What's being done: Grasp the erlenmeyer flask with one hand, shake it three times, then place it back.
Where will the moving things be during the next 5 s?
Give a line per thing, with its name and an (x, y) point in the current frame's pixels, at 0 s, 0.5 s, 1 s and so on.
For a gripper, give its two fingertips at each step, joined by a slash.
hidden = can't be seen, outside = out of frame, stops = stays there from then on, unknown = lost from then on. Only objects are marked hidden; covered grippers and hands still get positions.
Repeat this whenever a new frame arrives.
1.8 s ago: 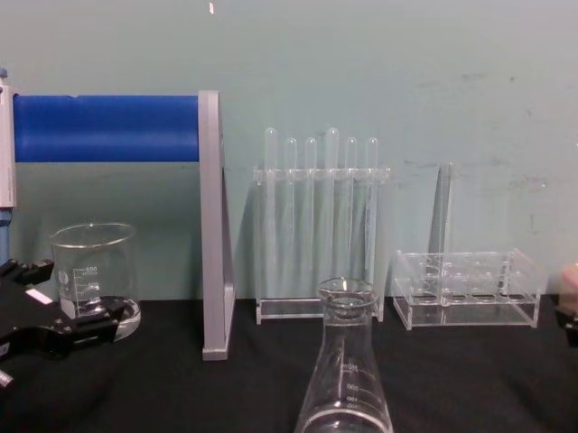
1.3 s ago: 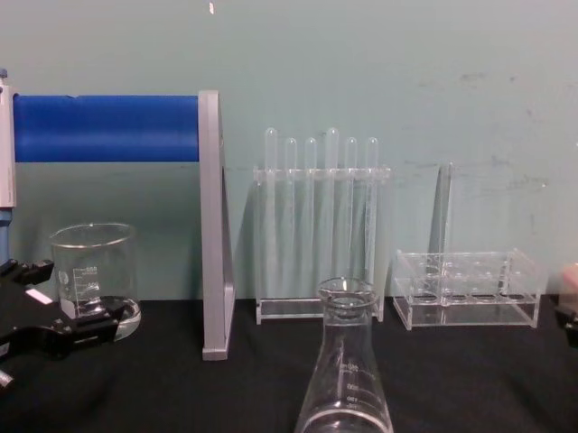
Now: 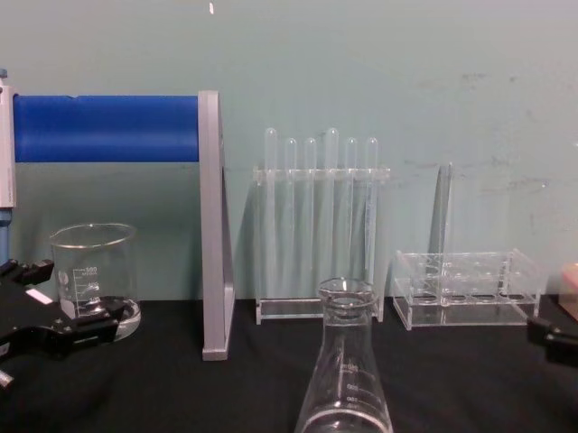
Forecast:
glass erlenmeyer flask: (345, 393) (345, 393) (345, 393) (345, 393) (345, 393) (345, 393) (347, 392) (363, 341) (383, 278) (359, 282) (335, 287)
robot's right gripper: (533, 323)/outside (456, 350)/(513, 313) (371, 375)/(424, 325) (324, 356)/(379, 309) (300, 332)/(356, 294) (299, 328)/(354, 292) (311, 319)/(343, 298) (321, 297)/(347, 282) (356, 196)/(385, 186) (370, 168)/(401, 159) (356, 179)/(387, 170)

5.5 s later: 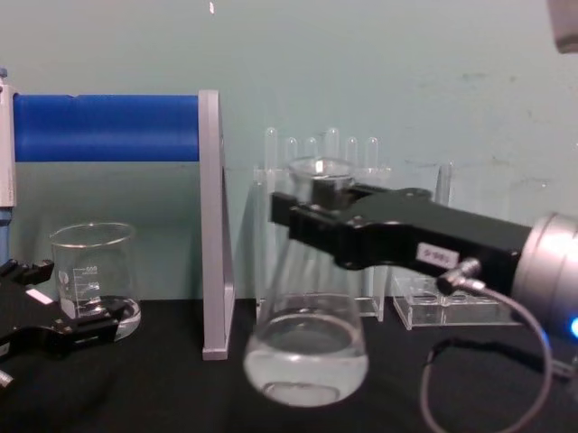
glass erlenmeyer flask: (311, 291) (217, 345) (291, 301) (366, 256) (434, 235) (500, 220) (408, 241) (294, 288) (293, 293) (320, 286) (446, 241)
robot's right gripper: (275, 200)/(308, 188) (170, 236)/(209, 218) (175, 234)/(213, 217) (328, 174)/(359, 164) (444, 148)/(475, 141) (479, 148)/(511, 142) (391, 162)/(421, 154) (252, 197)/(285, 185) (190, 222)/(228, 206) (288, 197)/(320, 186) (423, 166)/(453, 158)

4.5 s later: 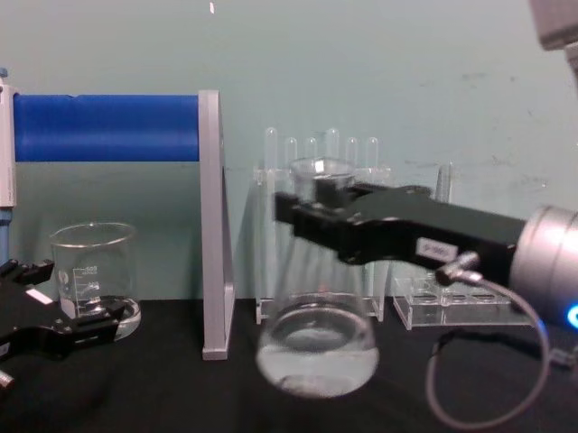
glass erlenmeyer flask: (320, 286) (446, 241) (500, 236) (443, 253) (323, 293) (257, 324) (292, 312) (373, 277) (455, 242) (431, 249) (378, 267)
robot's right gripper: (288, 197)/(320, 186) (423, 166)/(453, 158) (490, 162)/(521, 155) (417, 177)/(448, 169) (279, 203)/(312, 192) (204, 228)/(241, 213) (244, 212)/(278, 199) (364, 178)/(395, 169) (441, 162)/(472, 155) (435, 164)/(466, 157) (339, 185)/(371, 176)

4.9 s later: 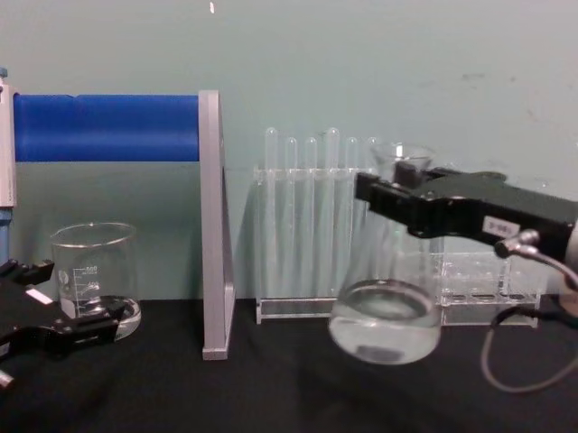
glass erlenmeyer flask: (390, 262) (331, 289) (324, 294) (332, 312) (338, 348) (340, 377) (340, 388) (337, 396) stops
robot's right gripper: (363, 179)/(394, 171) (287, 204)/(320, 192) (289, 202)/(321, 190) (297, 222)/(329, 210) (303, 271)/(334, 257) (306, 300)/(336, 286) (305, 309)/(335, 295) (301, 319)/(331, 304) (300, 321)/(330, 307) (291, 327)/(338, 304) (282, 333)/(349, 300)

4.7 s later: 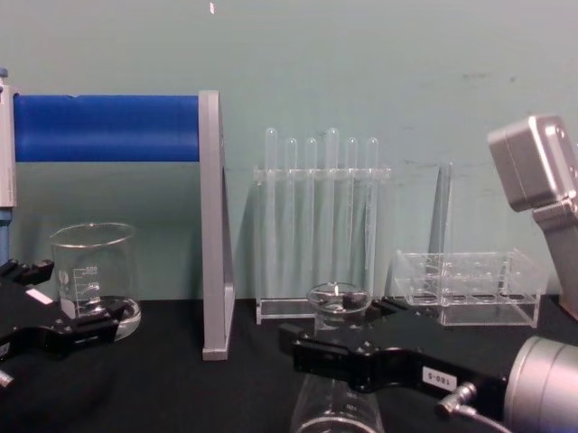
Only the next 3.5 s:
robot's right gripper: (286, 330)/(344, 301) (286, 332)/(352, 298) (355, 373)/(413, 328) (462, 334)/(520, 296) (514, 288)/outside (521, 303)/outside stops

